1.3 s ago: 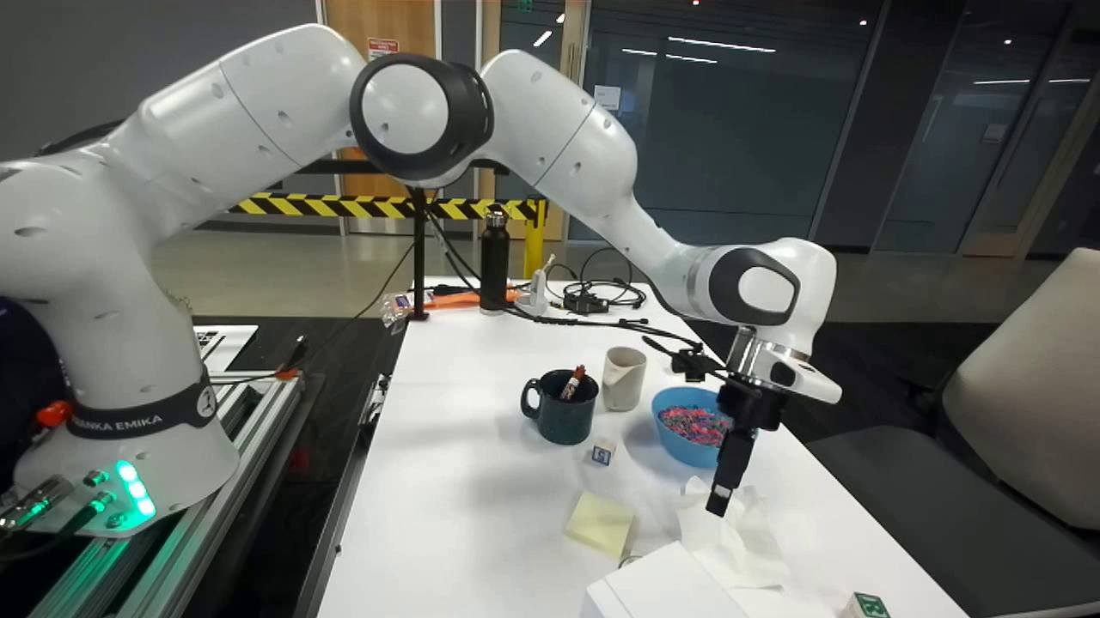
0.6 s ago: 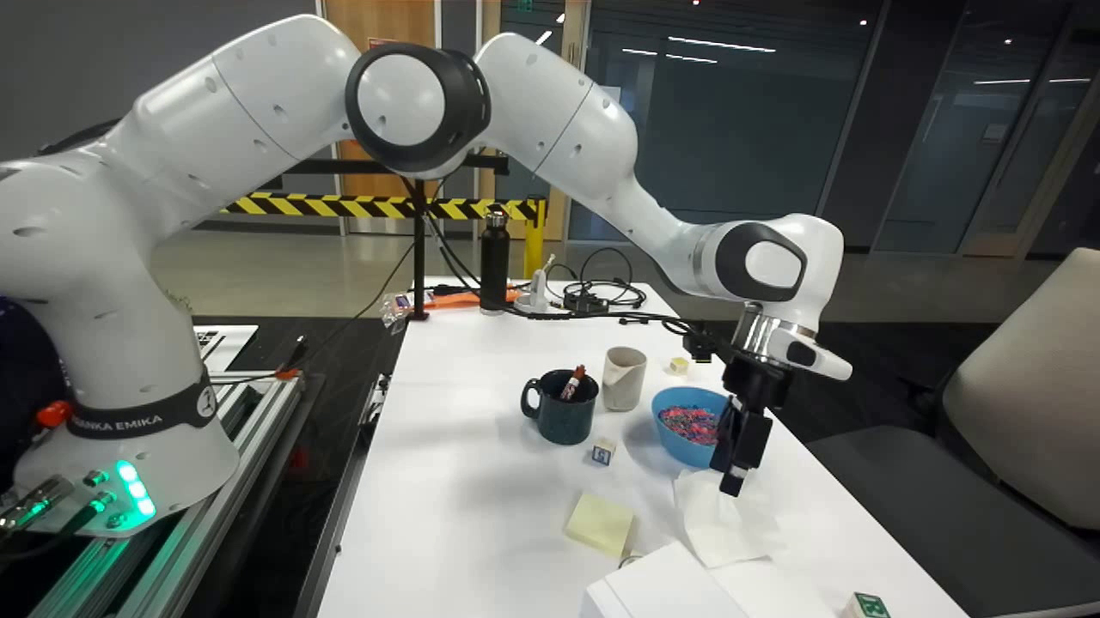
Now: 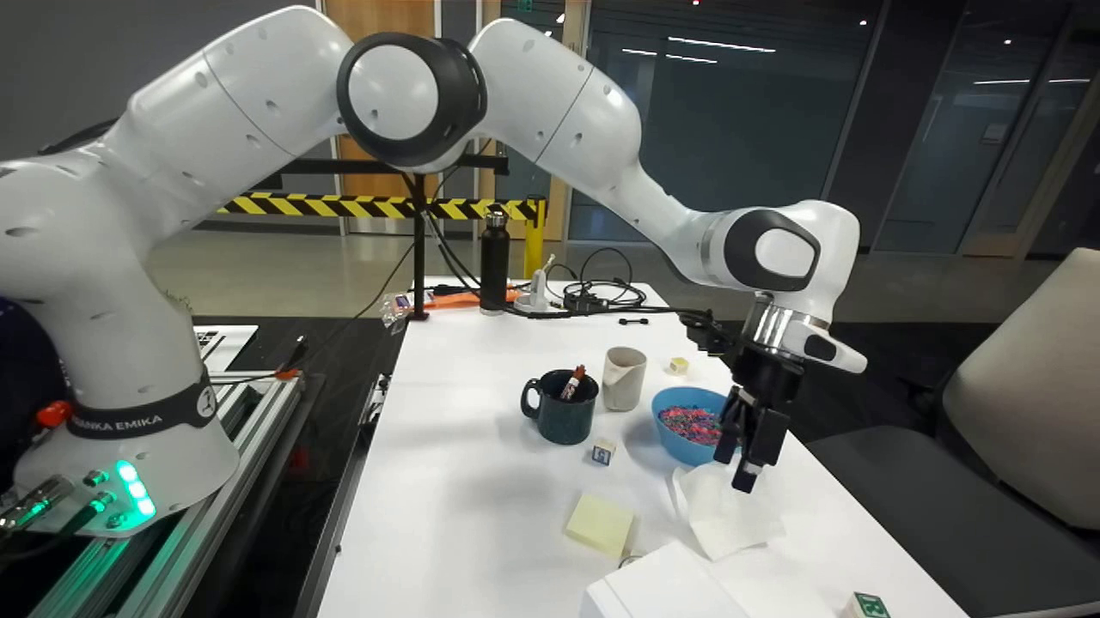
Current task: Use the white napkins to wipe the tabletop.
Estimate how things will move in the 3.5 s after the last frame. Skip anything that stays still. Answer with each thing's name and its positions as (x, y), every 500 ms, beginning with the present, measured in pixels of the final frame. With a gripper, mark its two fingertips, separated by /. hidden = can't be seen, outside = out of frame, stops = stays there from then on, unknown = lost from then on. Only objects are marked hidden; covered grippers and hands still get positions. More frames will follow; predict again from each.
white napkin: (727, 508) (723, 491) (722, 486) (721, 493) (719, 500) stops
gripper: (742, 489)/(724, 465) (746, 473)/(724, 447) (748, 465)/(727, 440) (745, 467)/(726, 442) (731, 499)/(721, 475) (729, 524)/(726, 500) (745, 504)/(737, 481) (743, 477)/(732, 456)

